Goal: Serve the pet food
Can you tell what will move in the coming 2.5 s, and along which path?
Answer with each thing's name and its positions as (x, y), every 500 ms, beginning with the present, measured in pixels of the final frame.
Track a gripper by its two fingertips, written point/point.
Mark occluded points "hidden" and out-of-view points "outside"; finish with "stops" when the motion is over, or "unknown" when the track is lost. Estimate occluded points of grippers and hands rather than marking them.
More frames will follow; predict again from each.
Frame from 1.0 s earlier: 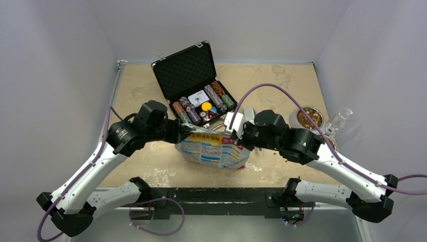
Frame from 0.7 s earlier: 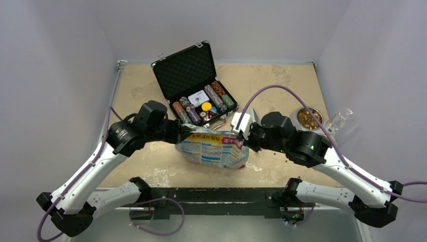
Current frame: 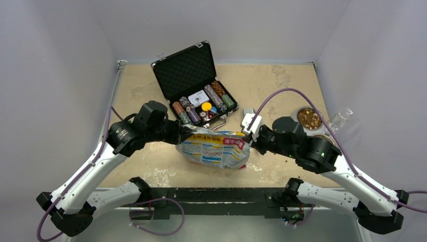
robot's left gripper: (194, 131)/(194, 130) (191, 132)/(192, 127) (180, 138)/(182, 116) (152, 113)/(158, 93) (48, 61)/(70, 46) (51, 51)/(88, 46)
robot's right gripper: (245, 137)/(245, 136) (248, 139)/(251, 133) (241, 148)/(249, 128) (257, 101)/(280, 88) (357, 45)/(396, 54) (339, 51)/(377, 58)

